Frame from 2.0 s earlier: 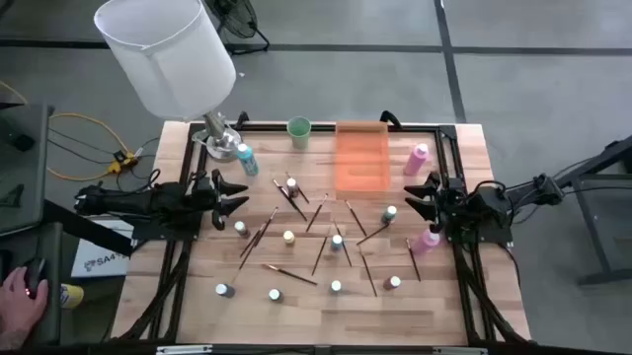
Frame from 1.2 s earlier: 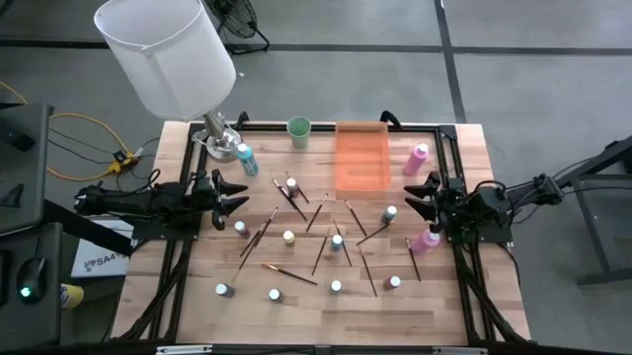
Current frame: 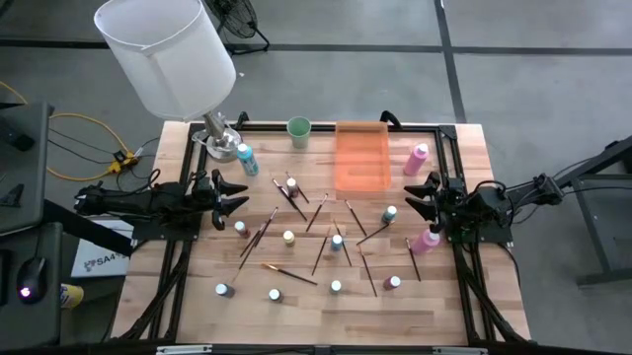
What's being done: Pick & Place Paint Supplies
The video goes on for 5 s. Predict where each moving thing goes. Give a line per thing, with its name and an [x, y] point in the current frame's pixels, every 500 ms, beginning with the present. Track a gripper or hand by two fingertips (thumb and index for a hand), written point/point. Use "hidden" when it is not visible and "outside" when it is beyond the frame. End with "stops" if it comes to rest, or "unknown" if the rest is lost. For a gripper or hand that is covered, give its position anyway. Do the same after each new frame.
robot's right gripper: [406, 199]/[405, 189] [406, 186]/[407, 179] [401, 186]/[404, 178] [393, 197]/[396, 191] [396, 207]/[399, 196] [393, 212]/[398, 195] [391, 220]/[399, 203] [386, 226]/[393, 208] [383, 228]/[390, 211] [383, 226]/[391, 209] [386, 223]/[391, 208]

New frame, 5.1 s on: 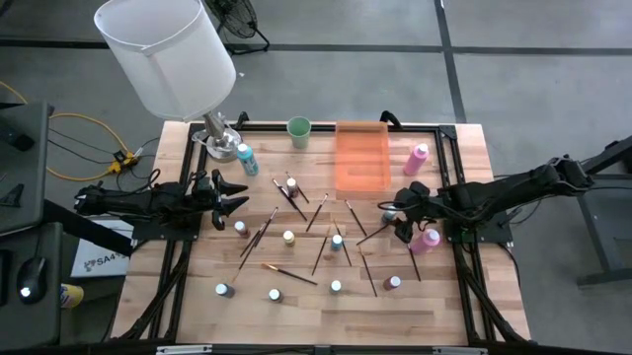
small teal paint bottle: [388, 215] [388, 215] [388, 215] [385, 214] [379, 203] [370, 172] [355, 145] [343, 131] stops
hand on the left: outside outside outside outside outside outside outside [378, 353]/[392, 347] [367, 352]/[378, 332] stops
robot's right gripper: [386, 222]/[391, 208] [386, 218]/[390, 208] [388, 215]/[391, 209] [385, 215]/[387, 210] [378, 203]/[381, 198] [370, 169]/[373, 164] [351, 137]/[356, 133] [344, 126]/[349, 123] stops

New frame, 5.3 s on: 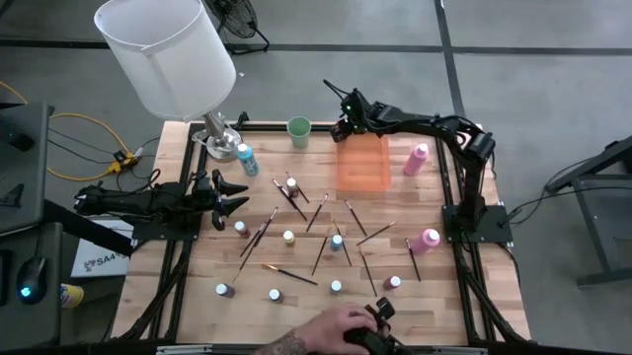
small red paint bottle: [392, 283] [392, 283] [392, 283] [392, 283] [392, 283] [392, 283] hidden hidden hidden hidden [374, 204]
hand on the left: [367, 351]/[376, 330] [361, 353]/[383, 341] outside outside outside outside outside outside outside outside outside
robot's right gripper: [340, 126]/[348, 122] [338, 127]/[350, 121] [348, 156]/[356, 145] [384, 215]/[387, 200] [409, 270]/[401, 253] [399, 292]/[388, 276] [400, 288]/[391, 275] [398, 288]/[391, 279] [396, 290]/[391, 282] [387, 284]/[384, 276] [376, 231]/[378, 223]

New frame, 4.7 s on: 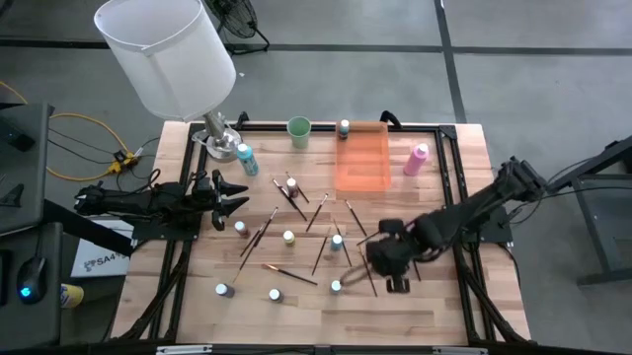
small red paint bottle: hidden [374, 204] [373, 156] [362, 135] [355, 131] stops
hand on the left: outside outside outside [380, 348]/[392, 341] [376, 331]/[386, 317] [370, 318]/[380, 307] [370, 318]/[379, 306] [369, 318]/[378, 306] [371, 318]/[380, 306] [378, 327]/[387, 314] [385, 340]/[394, 326]
robot's right gripper: [381, 267]/[380, 259] [373, 203]/[376, 196] [368, 157]/[372, 152] [359, 134]/[365, 132] [355, 125]/[361, 124] [353, 126]/[359, 125] [352, 126]/[358, 124] [351, 126]/[358, 124] [350, 126]/[359, 123] [351, 124]/[362, 121] [355, 129]/[363, 122]

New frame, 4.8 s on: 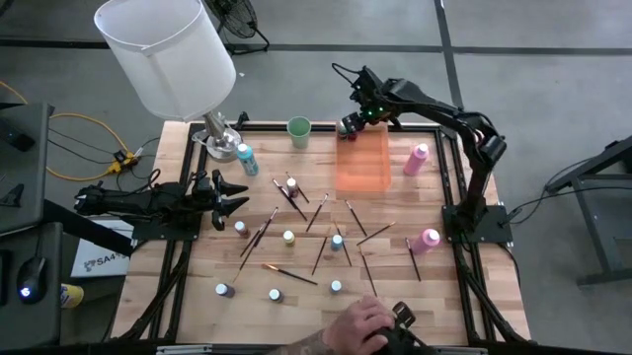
small blue paint bottle: [337, 243] [337, 243] [337, 243] [337, 243] [337, 243] [337, 243] [337, 243] [337, 243] [339, 228] [362, 183] [377, 148]
robot's right gripper: [354, 125]/[364, 121] [358, 144]/[362, 133] [367, 192]/[365, 178] [358, 222]/[353, 208] [340, 243]/[335, 229] [337, 248]/[333, 235] [335, 249]/[331, 235] [333, 245]/[332, 238] [336, 225]/[338, 218] [360, 180]/[363, 174] [372, 145]/[377, 141]

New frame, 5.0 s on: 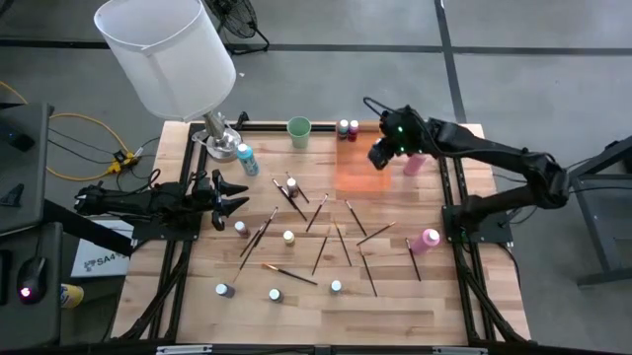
small blue paint bottle: [377, 148] [369, 137] [363, 131] stops
hand on the left: outside outside [400, 347]/[409, 327] [398, 341]/[406, 320] [407, 346]/[414, 327] [415, 352]/[423, 334] [441, 353]/[455, 353] outside outside outside outside
robot's right gripper: [372, 145]/[377, 141] [365, 131]/[370, 129] [360, 124]/[365, 121] [358, 125]/[363, 123] [356, 126]/[366, 122] [366, 130]/[377, 125] [394, 139]/[407, 133] [414, 149]/[428, 144] [412, 151]/[425, 148] stops

